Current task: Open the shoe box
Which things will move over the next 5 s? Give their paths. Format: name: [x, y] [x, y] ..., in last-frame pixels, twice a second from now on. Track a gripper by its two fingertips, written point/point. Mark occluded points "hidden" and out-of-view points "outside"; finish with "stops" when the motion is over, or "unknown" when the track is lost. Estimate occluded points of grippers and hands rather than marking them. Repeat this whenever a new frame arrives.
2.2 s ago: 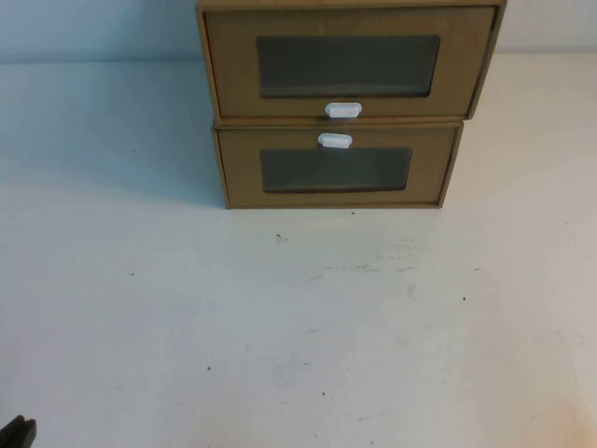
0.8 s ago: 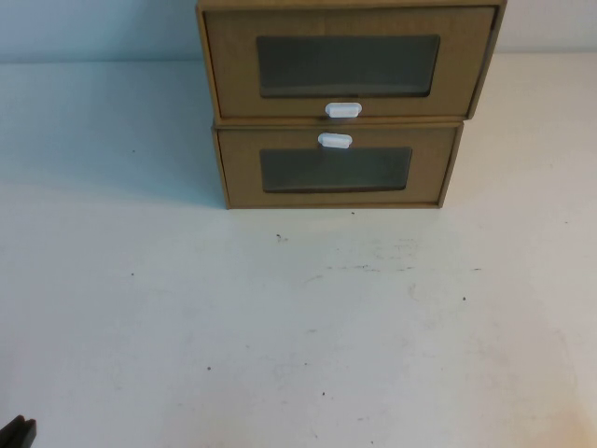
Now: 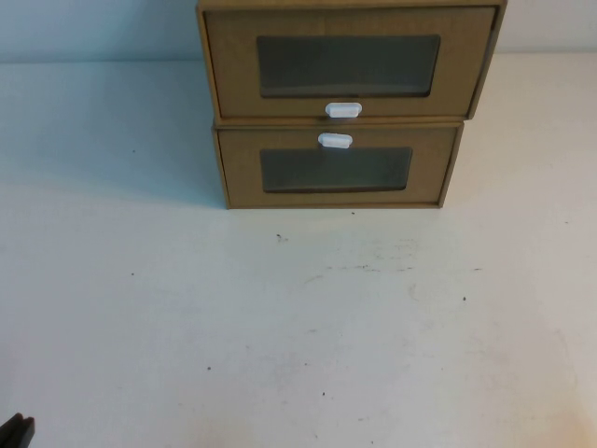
left gripper: [19, 415]/[31, 420] [4, 381]/[13, 385] [0, 366]/[1, 370] outside outside outside outside outside outside outside outside

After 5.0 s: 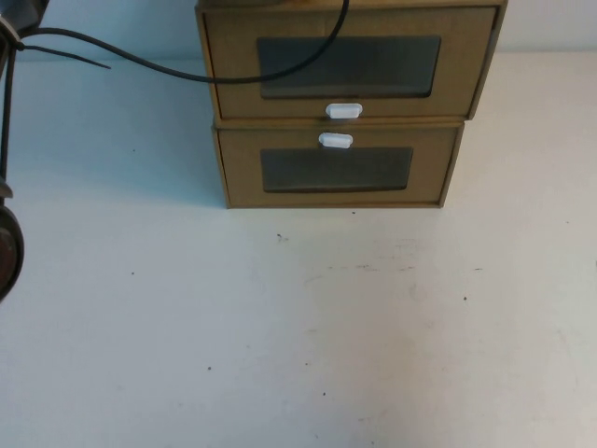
cardboard shoe box drawer: [349, 64] [349, 66] [348, 75] [348, 80] stops
right gripper: outside [466, 209]/[459, 220] [362, 167]/[358, 178] [335, 135]/[331, 154] [337, 118]/[334, 141] [333, 115]/[330, 137] [335, 112]/[333, 135] [339, 111]/[337, 133] [343, 109]/[341, 131] [346, 110]/[344, 128] [348, 113]/[346, 125]

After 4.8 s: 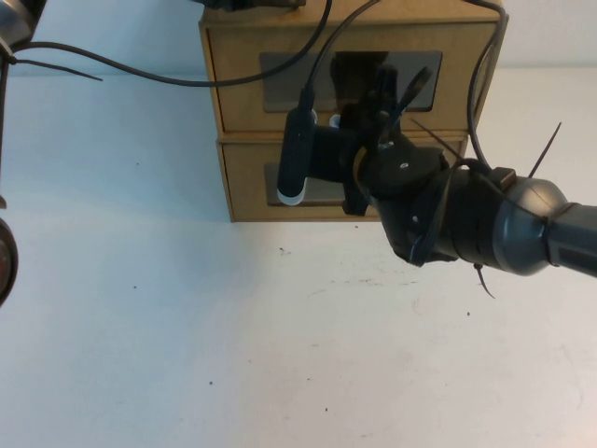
cardboard shoe box drawer: [352, 78] [353, 78] [354, 77] [354, 78] [356, 81] [359, 93] [364, 120] [368, 150] [372, 165] [375, 182] [377, 199]
right gripper: [348, 112]/[346, 126] [347, 115]/[345, 124] [347, 115]/[345, 123] [346, 116]/[344, 125] [348, 121]/[346, 128] [351, 142]/[349, 150] [355, 188]/[354, 196] [359, 235]/[357, 243] [360, 264]/[358, 273] [363, 294]/[360, 308] [366, 325]/[362, 343]

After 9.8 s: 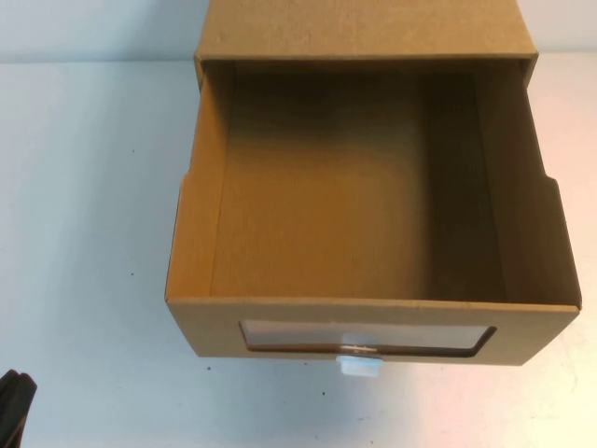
left gripper: [12, 372]/[27, 377] [12, 372]/[27, 377] [12, 372]/[27, 377] [12, 372]/[27, 377] [12, 372]/[27, 377] [12, 372]/[27, 377] [8, 371]/[23, 376] [2, 393]/[10, 397] [0, 411]/[4, 415] stops

